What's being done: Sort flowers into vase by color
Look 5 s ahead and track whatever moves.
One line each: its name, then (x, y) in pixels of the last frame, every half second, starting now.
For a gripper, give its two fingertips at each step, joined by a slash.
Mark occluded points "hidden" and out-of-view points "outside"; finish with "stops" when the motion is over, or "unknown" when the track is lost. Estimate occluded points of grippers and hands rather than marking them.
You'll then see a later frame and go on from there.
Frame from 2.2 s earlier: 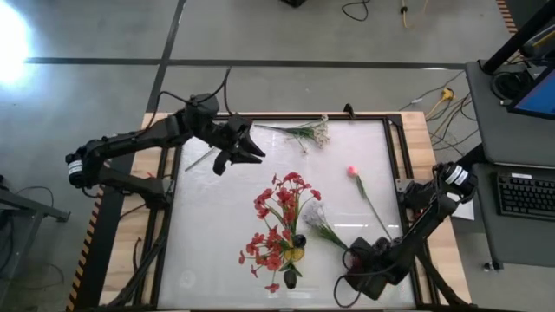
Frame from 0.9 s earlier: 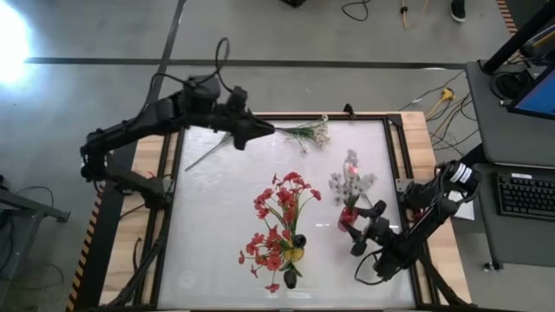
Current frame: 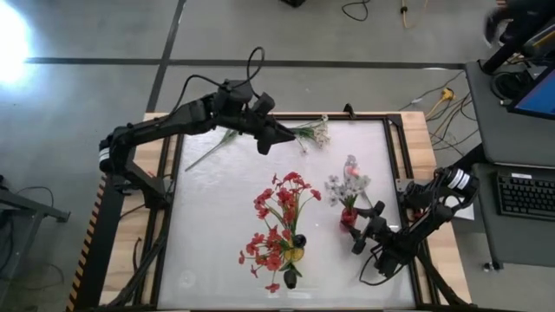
red vase: (349, 220) (349, 220) (349, 222) (349, 223) (349, 224) (349, 225) (350, 229) (353, 237) (356, 246) (357, 251) (357, 251)
small white flower bunch: (348, 186) (349, 186) (354, 190) (359, 194) (362, 197) (360, 198) (358, 202) (361, 214) (365, 226) (367, 233) (367, 233)
robot's left gripper: (292, 135)/(294, 138) (292, 135)/(293, 138) (292, 135)/(293, 138) (292, 141)/(293, 144) (292, 157)/(292, 161) (292, 161)/(291, 165) (292, 161)/(292, 166) (292, 166)/(292, 171) (293, 164)/(294, 169) (288, 168)/(288, 173) (277, 166)/(276, 171)
robot's right gripper: (342, 220)/(348, 209) (342, 220)/(349, 209) (342, 222)/(350, 208) (342, 228)/(351, 211) (353, 232)/(359, 214) (350, 230)/(355, 213) (347, 231)/(351, 219) (356, 249)/(358, 235) (356, 258)/(357, 242) (362, 264)/(363, 243) (397, 247)/(398, 227)

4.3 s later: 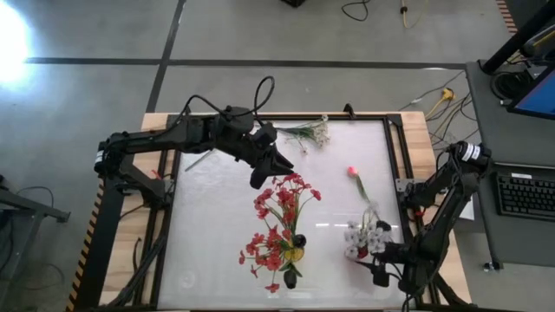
large white flower bunch: (301, 133) (301, 133) (301, 133) (301, 133) (301, 133) (301, 133) (300, 130) (292, 126) (276, 125) (272, 134) (272, 134)
robot's left gripper: (292, 167)/(292, 172) (282, 167)/(282, 172) (264, 162)/(265, 167) (256, 131)/(257, 136) (251, 122)/(252, 128) (264, 126)/(263, 132) (268, 127)/(268, 130) (259, 129)/(259, 129) (251, 103)/(251, 103) (249, 107)/(249, 107) (247, 121)/(247, 122)
robot's right gripper: (357, 262)/(359, 244) (387, 258)/(387, 236) (393, 224)/(395, 206) (375, 182)/(383, 169) (369, 153)/(381, 144) (359, 149)/(373, 145) (346, 164)/(360, 160) (337, 168)/(351, 161) (336, 161)/(350, 150) (335, 165)/(348, 152) (332, 171)/(344, 159)

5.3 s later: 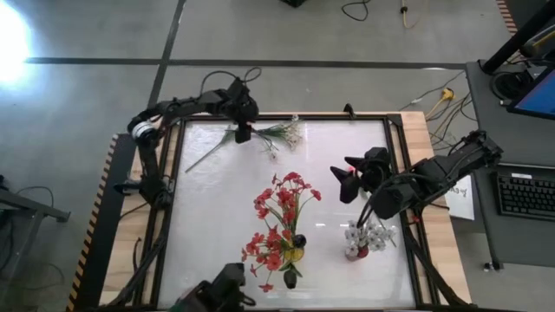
large white flower bunch: (272, 134) (272, 135) (273, 137) (274, 111) (279, 85) (295, 95) (317, 117) (321, 126) (326, 129) (328, 127) (329, 121)
robot's left gripper: (253, 124)/(254, 131) (259, 129)/(258, 137) (262, 138)/(262, 139) (258, 120)/(258, 120) (259, 98)/(259, 98) (285, 112)/(285, 112) (308, 134)/(308, 134) (310, 145)/(310, 145) (311, 148)/(311, 148) (310, 146)/(310, 146) (310, 141)/(310, 141)
robot's right gripper: (332, 168)/(344, 159) (328, 163)/(342, 155) (328, 159)/(342, 150) (337, 150)/(350, 139) (319, 166)/(324, 147) (302, 147)/(307, 125) (308, 141)/(312, 119) (306, 143)/(307, 127) (306, 138)/(307, 128) (308, 138)/(312, 119) (307, 133)/(310, 121)

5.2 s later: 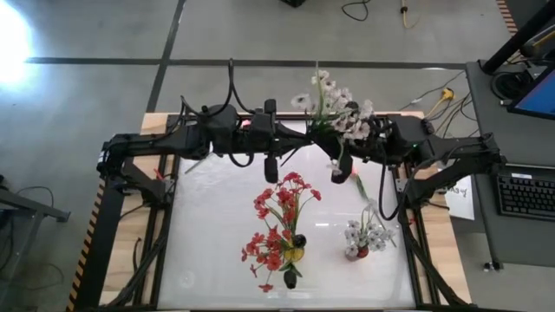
red vase: (356, 251) (356, 251) (356, 251) (356, 251) (356, 251) (356, 251) (356, 251) (355, 250) (353, 247) (352, 244) (351, 238)
small white flower bunch: (367, 233) (367, 233) (367, 233) (367, 233) (367, 233) (367, 233) (366, 232) (363, 230) (358, 230) (354, 228) (351, 223)
large white flower bunch: (330, 119) (369, 134) (409, 148) (449, 156) (459, 167) (431, 185) (416, 200) (403, 215) (391, 225) (385, 227) (380, 224)
robot's left gripper: (310, 141)/(310, 141) (287, 131)/(287, 143) (291, 138)/(292, 150) (313, 141)/(314, 152) (318, 136)/(319, 147) (317, 135)/(319, 145) (315, 123)/(318, 132) stops
robot's right gripper: (308, 130)/(309, 126) (325, 130)/(325, 129) (370, 159)/(370, 159) (433, 171)/(433, 171) (408, 188)/(408, 188) (391, 208)/(391, 208) (383, 221)/(383, 221) (377, 231)/(377, 231) (373, 239)/(373, 239) (367, 236)/(367, 236) (361, 232)/(361, 232)

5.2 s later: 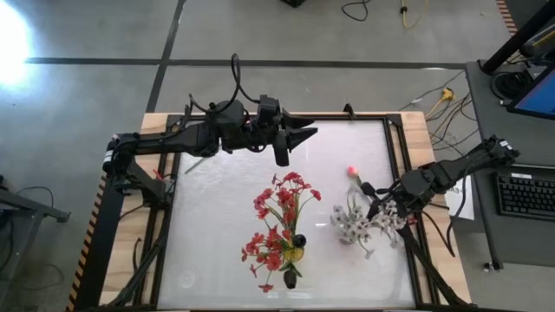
robot's left gripper: (314, 121)/(317, 129) (314, 121)/(317, 130) (314, 126)/(316, 134) (315, 131)/(317, 140) (310, 136)/(312, 145) (306, 141)/(308, 150) (300, 127)/(302, 137) (279, 127)/(279, 139) (266, 143)/(266, 154) (263, 163)/(262, 174) (263, 163)/(262, 174)
robot's right gripper: (361, 229)/(361, 229) (363, 230)/(359, 226) (370, 232)/(362, 221) (380, 224)/(372, 213) (394, 216)/(388, 205) (394, 182)/(395, 171) (385, 175)/(393, 172) (364, 174)/(373, 173) (357, 172)/(367, 169) (353, 180)/(362, 177) (350, 181)/(359, 177)

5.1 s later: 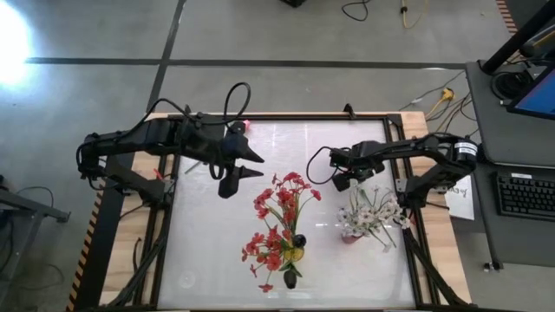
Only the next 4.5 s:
large white flower bunch: (380, 216) (380, 215) (380, 214) (380, 214) (380, 214) (380, 214) (354, 208) (346, 204) (346, 201) (345, 198)
pink tulip: (368, 201) (357, 187) (344, 162) (351, 150) (380, 153) (409, 156) (387, 174) (380, 173) (374, 182) (368, 191)
black tulip: (298, 242) (298, 242) (301, 250) (308, 268) (313, 265) (317, 263) stops
robot's left gripper: (263, 163)/(262, 174) (263, 163)/(262, 174) (270, 157)/(270, 168) (282, 158)/(283, 168) (292, 153)/(293, 162) (293, 151)/(294, 160) stops
robot's right gripper: (351, 182)/(358, 178) (346, 170)/(346, 170) (336, 134)/(336, 134) (352, 129)/(352, 129) (374, 137)/(374, 137) (388, 140)/(388, 140) (372, 159)/(372, 159) (373, 158)/(373, 157) (370, 159)/(370, 159) (366, 183)/(366, 183)

